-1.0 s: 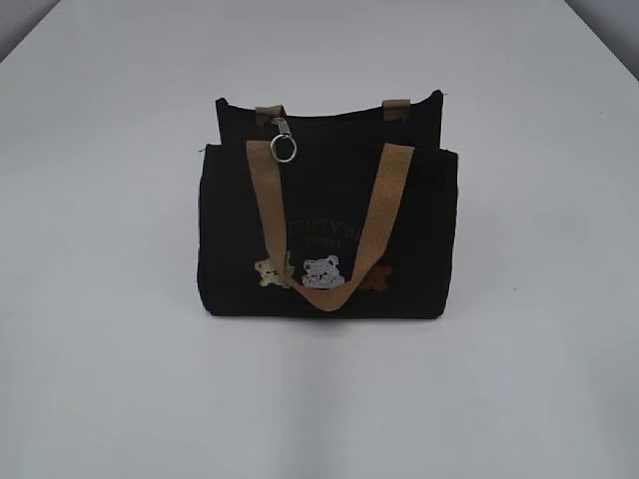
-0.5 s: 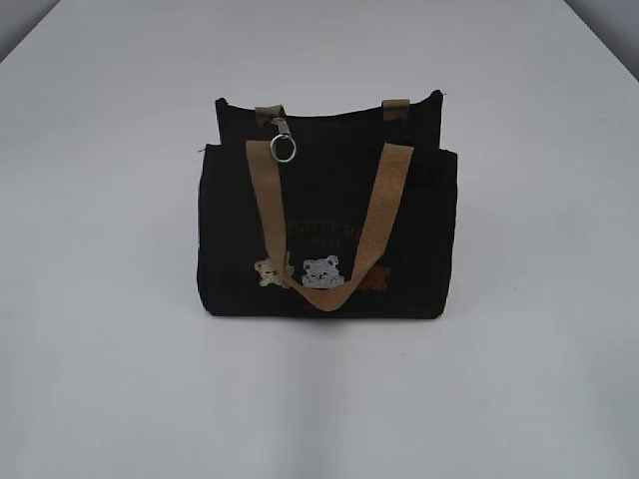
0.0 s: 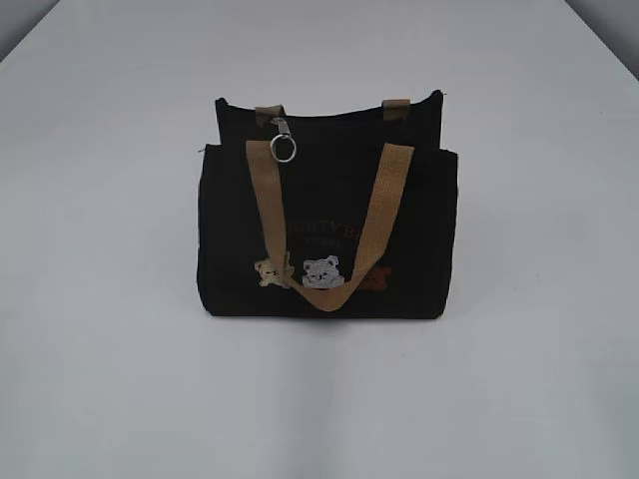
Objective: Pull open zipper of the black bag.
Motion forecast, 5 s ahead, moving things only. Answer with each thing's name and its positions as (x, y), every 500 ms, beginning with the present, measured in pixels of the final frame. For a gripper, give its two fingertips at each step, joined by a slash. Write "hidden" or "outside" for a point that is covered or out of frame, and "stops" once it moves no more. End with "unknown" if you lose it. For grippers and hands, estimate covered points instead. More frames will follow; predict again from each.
silver zipper pull with ring: (283, 142) (283, 142) (283, 142) (284, 141) (289, 140) (289, 140) (289, 140) (289, 134) (289, 125) (377, 129) (474, 128)
robot's left gripper: outside outside (155, 185)/(176, 211) (232, 191)/(249, 214) (255, 203)/(258, 207) stops
robot's right gripper: outside outside outside outside (465, 157)/(484, 150) (277, 102)/(303, 114) (279, 123)/(304, 136) (276, 132)/(302, 144) (284, 136)/(286, 137) (368, 126)/(368, 126) (469, 113)/(475, 115)

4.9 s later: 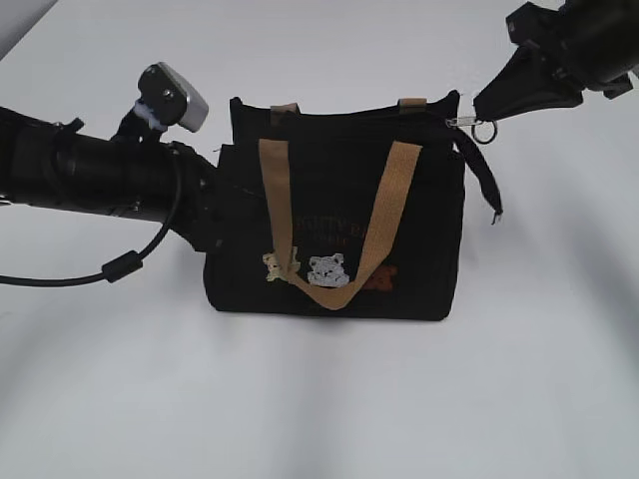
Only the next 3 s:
robot's left gripper: (259, 204)/(262, 208) (201, 230)/(221, 236) (53, 263)/(77, 267) outside stops
robot's right gripper: (480, 112)/(480, 112) (511, 166)/(539, 166) outside outside stops

